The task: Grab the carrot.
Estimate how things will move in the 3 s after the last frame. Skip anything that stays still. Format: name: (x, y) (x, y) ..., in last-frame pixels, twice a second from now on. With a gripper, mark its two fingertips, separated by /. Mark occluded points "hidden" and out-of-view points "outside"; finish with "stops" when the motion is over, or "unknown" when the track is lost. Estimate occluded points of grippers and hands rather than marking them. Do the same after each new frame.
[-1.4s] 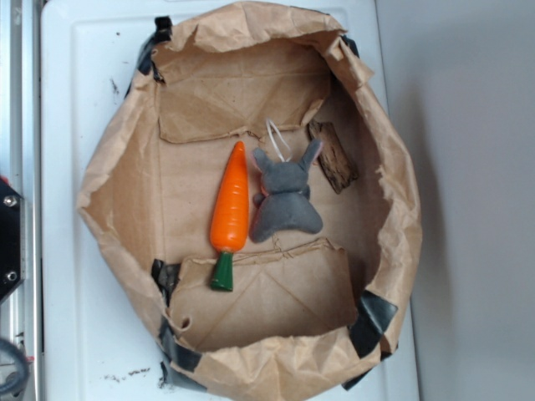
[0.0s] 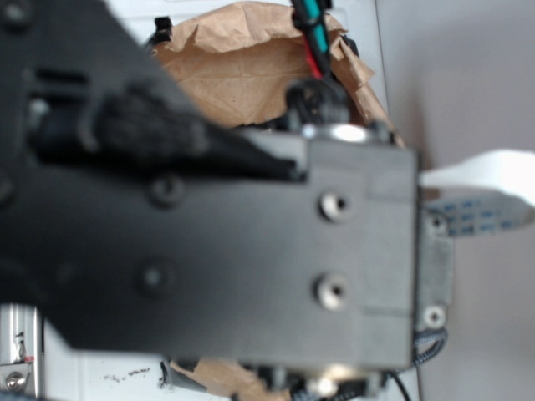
orange toy carrot: hidden hidden (230, 213) (230, 213) (245, 218) (273, 226) (264, 221)
gray plush bunny: hidden hidden (286, 199) (286, 199) (301, 204) (335, 214) (343, 216)
black robot gripper: (313, 200)/(313, 301) (299, 214)/(296, 298) (281, 217)/(274, 291) (254, 194)/(248, 261) (247, 187)/(243, 245) (268, 205)/(264, 260) (263, 194)/(262, 254)

